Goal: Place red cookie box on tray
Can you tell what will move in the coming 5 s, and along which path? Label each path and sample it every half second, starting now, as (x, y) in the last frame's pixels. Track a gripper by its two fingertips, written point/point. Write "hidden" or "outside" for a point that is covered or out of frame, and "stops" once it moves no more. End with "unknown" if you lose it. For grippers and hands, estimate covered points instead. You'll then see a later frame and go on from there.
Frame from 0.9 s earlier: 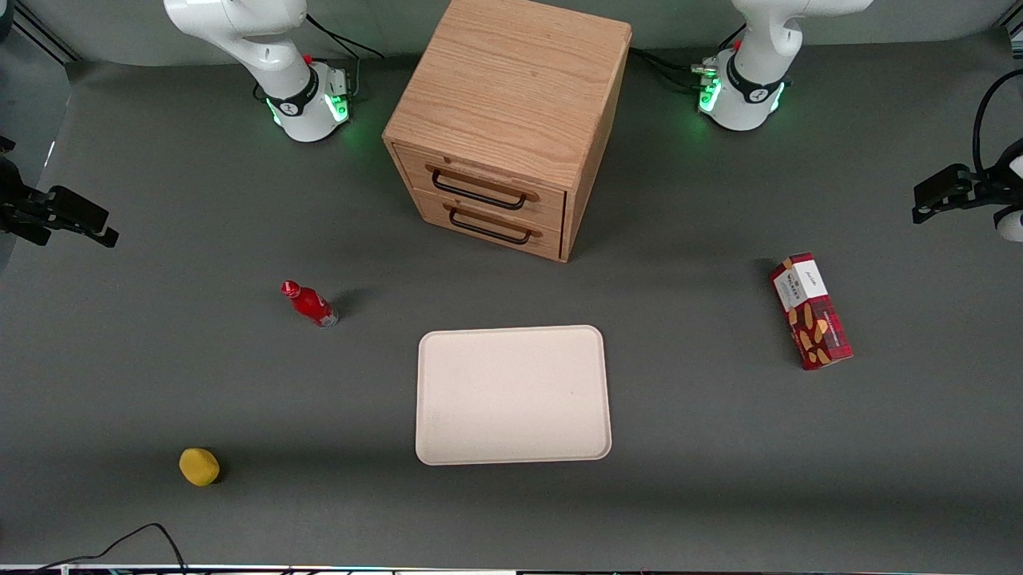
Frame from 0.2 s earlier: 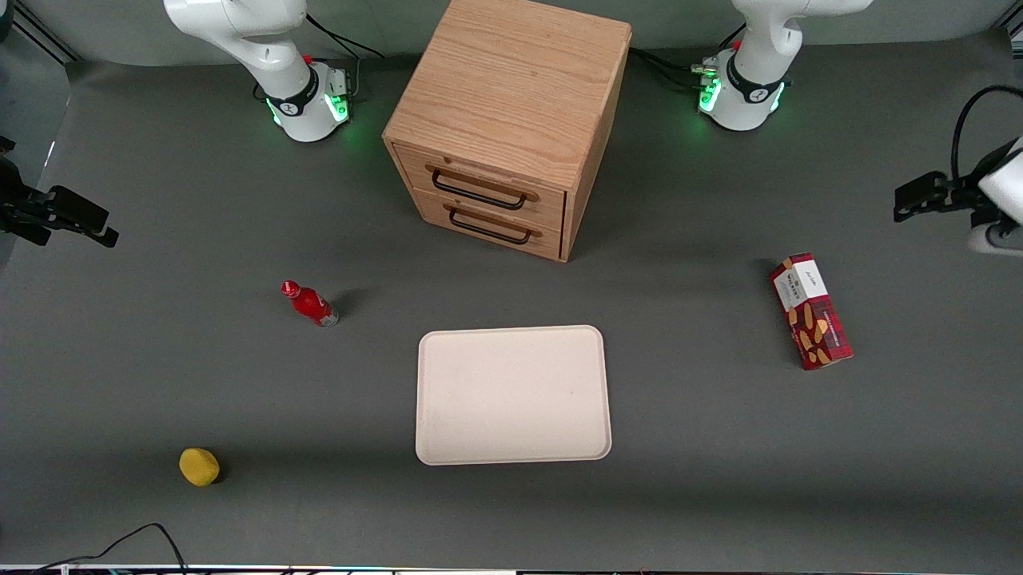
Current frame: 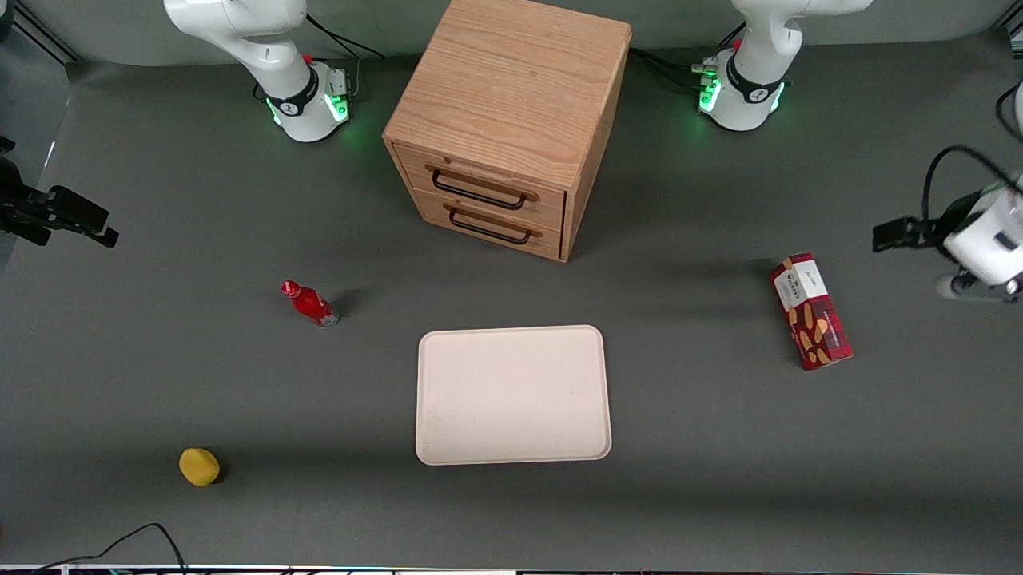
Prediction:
red cookie box: (812, 311) (812, 311) (812, 311) (812, 311) (811, 309) (809, 306) (816, 251) (756, 264) (671, 305) (607, 339) (591, 357)
gripper: (879, 244)/(943, 247) (855, 296)/(910, 291) (829, 310)/(875, 304) (805, 308)/(847, 299) (802, 308)/(837, 301) (806, 305)/(819, 303) (807, 252)/(820, 250) (786, 209)/(801, 206) (666, 287)/(681, 281) (585, 341)/(599, 335) (549, 349)/(561, 343)

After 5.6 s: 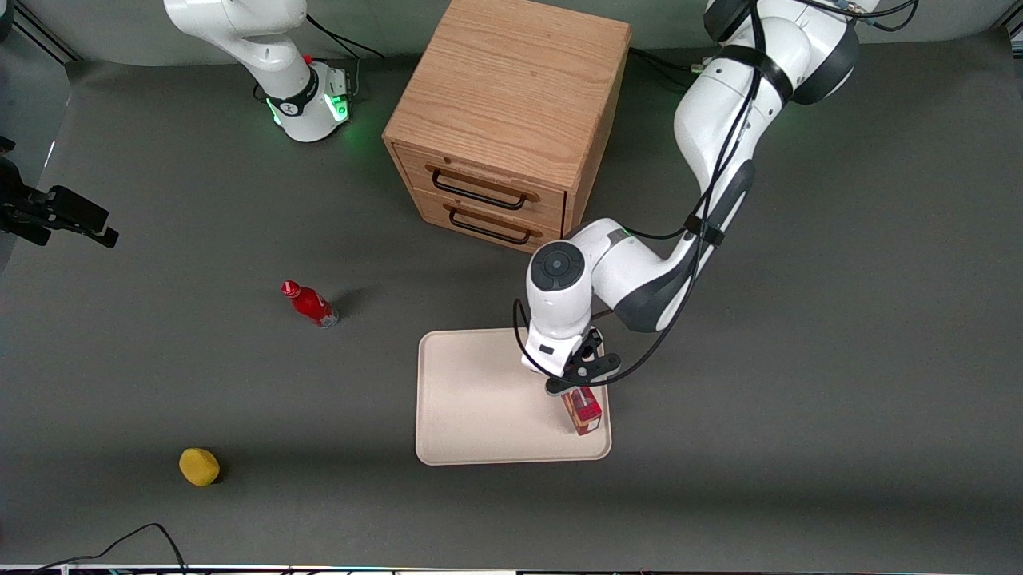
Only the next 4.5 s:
gripper: (560, 371)/(572, 366) (562, 373)/(574, 369) (552, 376)/(578, 368) (561, 372)/(608, 360) (624, 303)/(682, 299) (763, 232)/(826, 229) (852, 203)/(914, 202) (895, 176)/(964, 175) (905, 194)/(975, 186) (897, 197)/(968, 190)

